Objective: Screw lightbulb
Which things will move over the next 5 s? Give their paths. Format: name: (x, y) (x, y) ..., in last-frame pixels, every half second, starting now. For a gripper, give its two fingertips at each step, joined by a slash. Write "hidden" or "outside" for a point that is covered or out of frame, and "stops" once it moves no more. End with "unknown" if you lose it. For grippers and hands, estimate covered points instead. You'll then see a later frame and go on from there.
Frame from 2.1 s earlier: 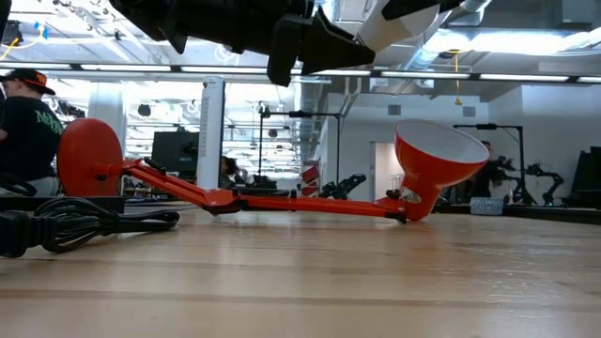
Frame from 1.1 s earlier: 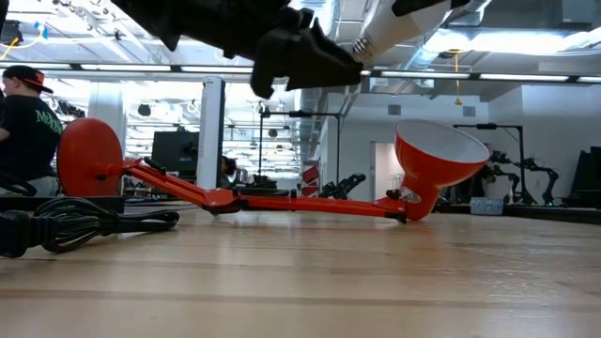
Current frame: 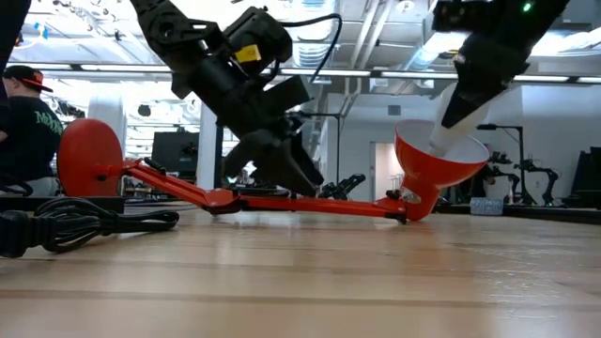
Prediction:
white lightbulb: (457, 118) (451, 130) (449, 134) (448, 135) (448, 136) (449, 138) (449, 144) (447, 150) stops
red desk lamp: (273, 175) (273, 175) (274, 175) (279, 175) (280, 175) (282, 175) (283, 175) (283, 175) (285, 175) (286, 175) (290, 176)
left gripper: (315, 195)/(323, 182) (310, 212)/(321, 198) (312, 217)/(316, 203) stops
right gripper: (444, 126)/(456, 116) (433, 136)/(453, 127) (430, 142)/(455, 130) (428, 142)/(456, 130) (428, 142)/(457, 130) (428, 144)/(460, 133) (429, 151)/(465, 138) (427, 155)/(471, 143) (425, 154)/(474, 152) (424, 152)/(476, 161) (420, 136)/(467, 137)

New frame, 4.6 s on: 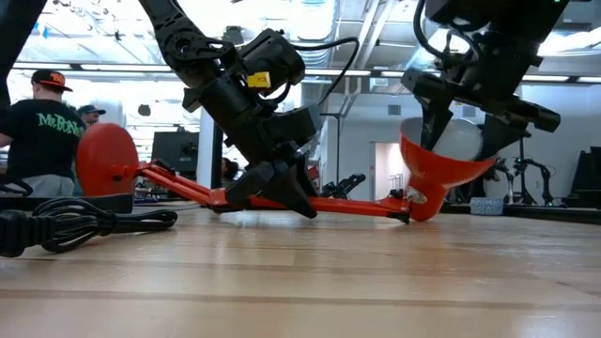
right gripper: (424, 152)/(477, 162) (420, 133)/(465, 130) (459, 111)/(466, 99) (469, 133)/(460, 106) (458, 149)/(445, 117) (455, 156)/(444, 124) (454, 162)/(447, 131) (440, 159)/(460, 137) (430, 154)/(485, 148) (433, 135)/(478, 127) (464, 140)/(460, 114)

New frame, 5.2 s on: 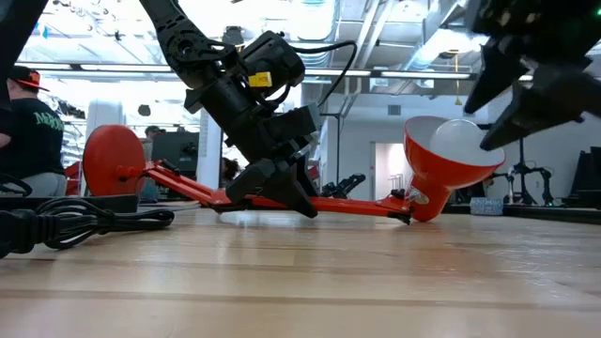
right gripper: (483, 148)/(467, 112) (466, 165)/(450, 125) (459, 163)/(446, 126) (451, 162)/(446, 128) (442, 158)/(459, 133) (441, 150)/(471, 134) (457, 143)/(468, 121) (473, 136)/(465, 108) (466, 143)/(448, 113) (463, 149)/(440, 118) (459, 154)/(441, 122)

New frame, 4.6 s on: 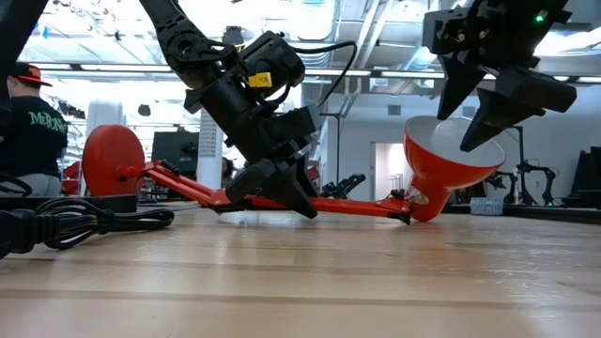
right gripper: (463, 150)/(439, 119) (458, 155)/(441, 123) (453, 161)/(443, 127) (440, 155)/(466, 136) (435, 148)/(482, 138) (458, 140)/(466, 116) (465, 149)/(450, 115) (458, 160)/(445, 124) (449, 160)/(450, 128) (433, 154)/(470, 136) (429, 152)/(482, 147)

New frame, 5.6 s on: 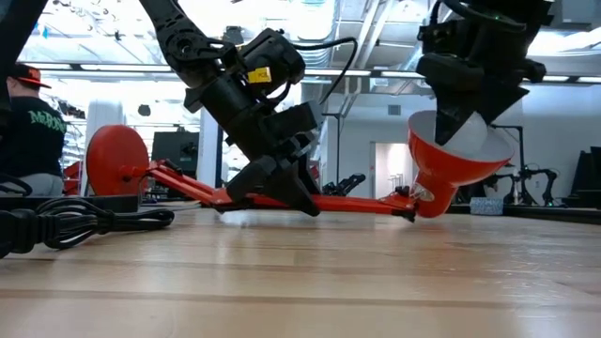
right gripper: (439, 145)/(486, 127) (458, 146)/(460, 122) (467, 150)/(446, 119) (458, 156)/(445, 124) (449, 161)/(443, 129) (431, 155)/(467, 135) (431, 133)/(461, 120) (461, 136)/(453, 111) (477, 157)/(447, 119) (461, 164)/(436, 127) (452, 163)/(442, 130)

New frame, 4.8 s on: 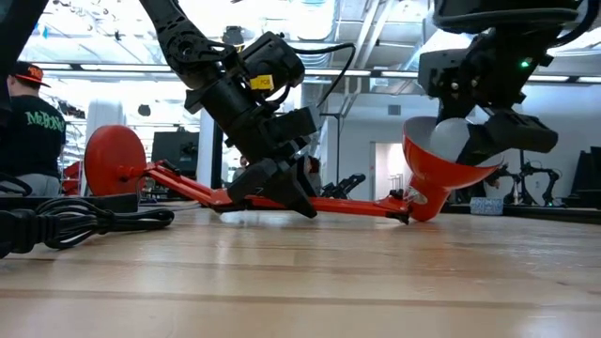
right gripper: (457, 164)/(437, 129) (445, 161)/(450, 131) (433, 158)/(477, 141) (441, 156)/(481, 132) (470, 138)/(445, 111) (467, 146)/(449, 118) (463, 155)/(454, 125) (459, 163)/(458, 131) (452, 163)/(472, 150) (457, 145)/(481, 141) (509, 94)/(483, 89)

